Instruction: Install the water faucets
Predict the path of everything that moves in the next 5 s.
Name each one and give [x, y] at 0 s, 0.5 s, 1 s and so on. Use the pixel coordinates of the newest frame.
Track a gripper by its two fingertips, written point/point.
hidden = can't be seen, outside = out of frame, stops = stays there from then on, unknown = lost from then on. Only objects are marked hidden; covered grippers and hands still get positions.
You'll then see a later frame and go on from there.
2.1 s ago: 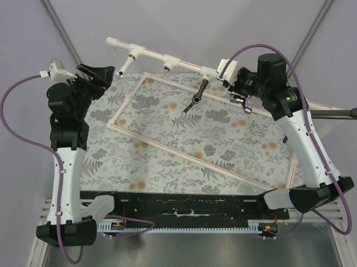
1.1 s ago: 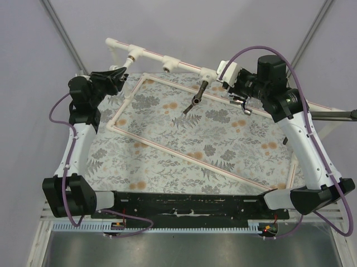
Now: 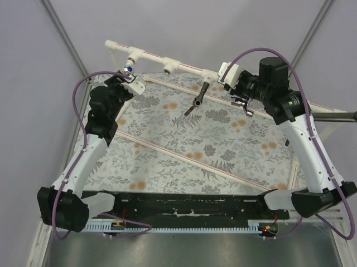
left gripper: [120, 73]/[130, 80] [110, 69]/[119, 86] [111, 67]/[112, 85] [119, 68]/[122, 84] [124, 69]/[126, 76] [120, 70]/[131, 75] [115, 68]/[139, 87] [116, 71]/[127, 90] [119, 72]/[119, 90] [120, 68]/[122, 84] [123, 66]/[125, 74]

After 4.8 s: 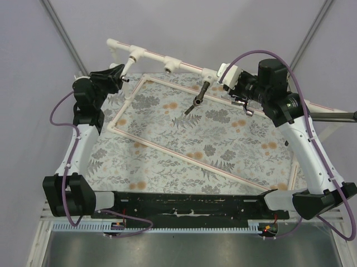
left gripper: [124, 65]/[124, 75] [122, 69]/[128, 72] [119, 70]/[130, 74] [112, 67]/[136, 75] [118, 69]/[113, 89] [121, 67]/[124, 86] [121, 64]/[126, 81] [124, 67]/[126, 76] [119, 72]/[132, 77] [114, 68]/[137, 88] [120, 64]/[118, 83]

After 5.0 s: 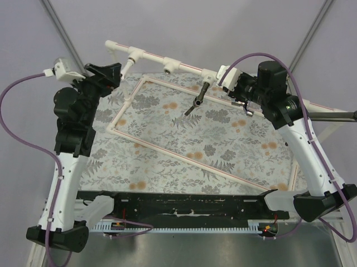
left gripper: [120, 64]/[118, 83] [119, 67]/[122, 83] [124, 66]/[124, 77] [121, 71]/[127, 73] [105, 68]/[135, 87] [119, 65]/[123, 86] [118, 67]/[121, 87] [119, 69]/[122, 84] [124, 71]/[124, 78] [117, 72]/[128, 80] [103, 59]/[128, 63]

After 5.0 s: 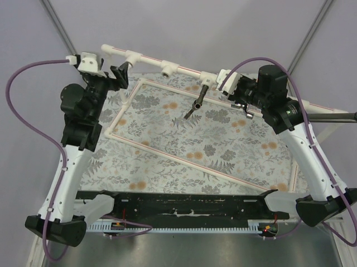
left gripper: [103, 59]/[128, 63] [105, 65]/[105, 83] [121, 68]/[126, 84] [125, 66]/[124, 77] [119, 71]/[129, 77] [102, 70]/[134, 79] [118, 74]/[125, 88] [119, 72]/[124, 86] [122, 75]/[123, 83] [119, 75]/[127, 78] [124, 72]/[127, 81]

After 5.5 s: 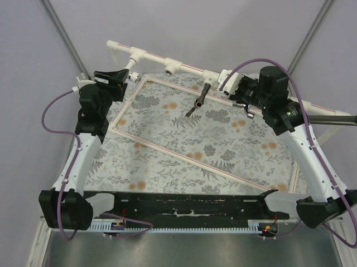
white plastic faucet: [128, 73] [128, 73] [127, 73] [124, 75] [119, 78] [117, 77] [119, 75] stops
left gripper: [128, 70]/[127, 84] [131, 64]/[130, 74] [130, 65]/[128, 75] [122, 74]/[122, 90] [111, 101]/[113, 117] [111, 112]/[114, 130] [109, 122]/[111, 141] [119, 129]/[117, 147] [114, 125]/[115, 144] [110, 121]/[112, 141] [110, 118]/[113, 137]
right gripper: [230, 79]/[226, 92] [230, 79]/[226, 92] [232, 75]/[225, 92] [239, 63]/[222, 92] [245, 58]/[221, 92] [244, 53]/[219, 89] [231, 51]/[216, 91] [220, 54]/[203, 92] [244, 63]/[223, 93] [268, 71]/[242, 94] [275, 78]/[250, 96]

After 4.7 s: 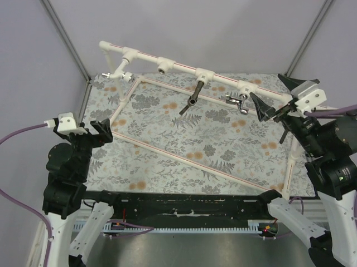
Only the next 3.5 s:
white plastic faucet: [120, 73] [120, 72] [122, 70] [127, 64] [131, 60] stops
white pipe frame with fittings: [208, 109] [208, 109] [208, 103] [208, 93] [209, 85] stops
left gripper: [108, 120]/[111, 140] [111, 117]/[114, 136] [112, 117]/[115, 136] [110, 117]/[114, 137] [104, 117]/[110, 136] [97, 116]/[106, 135] [97, 125]/[107, 143] [97, 129]/[108, 146]
right gripper: [279, 75]/[251, 94] [271, 76]/[249, 94] [260, 69]/[247, 85] [250, 56]/[245, 69] [263, 57]/[259, 75] [282, 84]/[276, 108] [285, 121]/[275, 139] [286, 138]/[274, 154]

